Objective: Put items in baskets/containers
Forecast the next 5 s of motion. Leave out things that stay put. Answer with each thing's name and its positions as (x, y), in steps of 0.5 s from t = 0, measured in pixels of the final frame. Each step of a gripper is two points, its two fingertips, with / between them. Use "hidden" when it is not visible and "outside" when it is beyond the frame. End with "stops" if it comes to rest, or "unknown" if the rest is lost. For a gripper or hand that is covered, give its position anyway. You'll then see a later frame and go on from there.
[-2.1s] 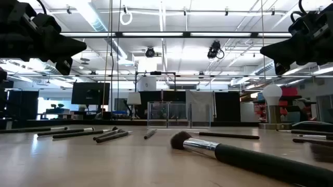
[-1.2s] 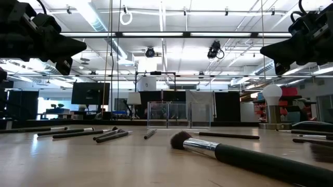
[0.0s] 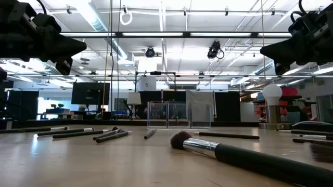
slim black eyeshadow brush: (225, 136) (225, 136) (225, 136) (225, 136) (225, 136) (225, 136) (225, 135) (205, 120) (182, 63) (181, 24) (185, 19)
robot's left gripper: (86, 47)/(85, 46) (86, 47)/(85, 46) (87, 49)/(87, 48) (88, 49)/(87, 48) (89, 47)/(89, 45) (87, 37)/(87, 35) (88, 33)/(87, 32) (95, 42)/(94, 41) (120, 52)/(113, 45) (167, 10)/outside outside
robot's right gripper: (262, 51)/(261, 52) (262, 50)/(261, 52) (263, 22)/(262, 24) (244, 49)/(243, 51) (230, 95)/(227, 99) (209, 135)/(211, 134) (220, 149)/(220, 148) (207, 135)/(207, 135) (172, 52)/(172, 52) (175, 15)/(175, 16) (176, 9)/(176, 9)

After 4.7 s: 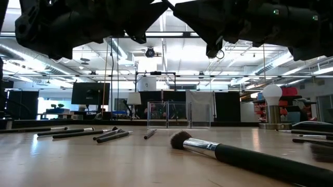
slim black eyeshadow brush: (185, 19) (185, 19) (176, 36) (164, 58) (175, 82) (174, 103) (176, 107) (178, 111) stops
robot's left gripper: (168, 3)/outside outside (172, 14)/(172, 13) (163, 48)/(163, 47) (175, 73)/(175, 72) (174, 89)/(175, 89) (175, 94)/(176, 93) (172, 93)/(176, 89) (166, 65)/(167, 60) (158, 66)/(159, 62) (156, 70)/(158, 67)
robot's right gripper: (176, 11)/(176, 11) (176, 9)/(176, 9) (177, 36)/(177, 42) (203, 72)/(205, 77) (198, 69)/(200, 73) (198, 69)/(200, 73) (198, 68)/(199, 72) (198, 68)/(199, 72) (200, 75)/(202, 79) (268, 89)/(265, 93) outside/(332, 118)

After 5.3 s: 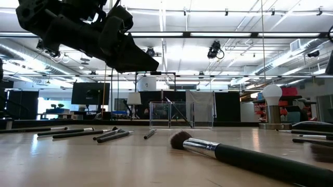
thin angled makeup brush: (318, 137) (312, 124) (305, 111) (292, 85) (256, 9) (252, 11) (247, 12) (234, 19) (198, 39) (163, 69) (161, 92)
robot's left gripper: (157, 68)/(158, 65) (157, 68)/(158, 65) (157, 69)/(158, 65) (164, 44)/(160, 38) (197, 2)/outside outside outside outside (191, 18)/(191, 17) (159, 57)/(160, 57) (161, 82)/(161, 81)
robot's right gripper: outside outside/(331, 146) (330, 145)/(329, 145) (265, 73)/(265, 74) outside outside outside outside (231, 22)/(229, 31) (226, 37)/(226, 42) (224, 37)/(224, 43)

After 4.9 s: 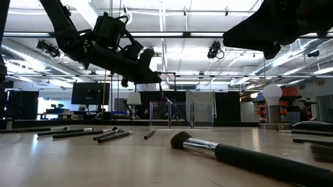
thin angled makeup brush: (161, 90) (162, 102) (161, 107) (156, 108) (157, 110) stops
robot's left gripper: (161, 81)/(161, 80) (162, 84)/(162, 84) (159, 89)/(160, 88) (155, 88)/(159, 86) (164, 55)/(165, 51) (163, 59)/(162, 57) (163, 68)/(164, 66) stops
robot's right gripper: (224, 37)/(224, 43) (224, 37)/(224, 42) (224, 37)/(224, 42) (224, 37)/(224, 43) (227, 49)/(228, 55) (279, 70)/(269, 85) outside outside outside outside outside

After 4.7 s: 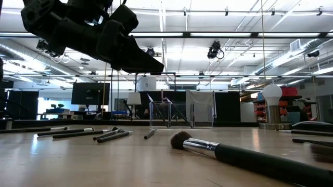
fluffy blush brush: (324, 150) (320, 156) (283, 85) (229, 25) (220, 14) (233, 12) (237, 12) (220, 32) (201, 57) (200, 65) (201, 65)
black-handled makeup brush: (314, 142) (314, 142) (305, 141) (306, 142) (308, 141) (306, 139) (305, 137) (303, 136) stops
robot's left gripper: (163, 69)/(163, 68) (163, 69)/(163, 68) (166, 61)/(164, 58) (165, 15)/(159, 10) (165, 9)/(156, 4) outside outside outside (209, 29)/(209, 28) (209, 34)/(209, 33) (207, 34)/(207, 28)
robot's right gripper: outside outside (296, 88)/(295, 89) (201, 16)/(200, 17) outside/(204, 1) outside outside (209, 15)/(206, 21) (214, 53)/(213, 63) (191, 48)/(193, 53) (191, 55)/(192, 56)

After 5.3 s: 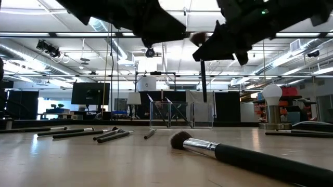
fluffy blush brush: (202, 66) (195, 71) (198, 91) (200, 103) (199, 106) (198, 108) stops
fine-tipped makeup brush: (305, 132) (305, 132) (305, 132) (305, 132) (305, 132) (305, 132) (305, 132) (305, 132) (305, 132) (302, 132) (281, 121)
robot's left gripper: (184, 37)/(185, 29) (158, 69)/(158, 64) (150, 72)/(151, 67) stops
robot's right gripper: (194, 57)/(195, 58) (189, 64)/(190, 65) (191, 90)/(192, 90) (194, 102)/(195, 102) (192, 101)/(197, 101) (196, 66)/(200, 69) (273, 90)/(273, 92) (286, 123)/(294, 121) (288, 135)/(295, 134) (292, 137)/(293, 137) (255, 107)/(255, 107)

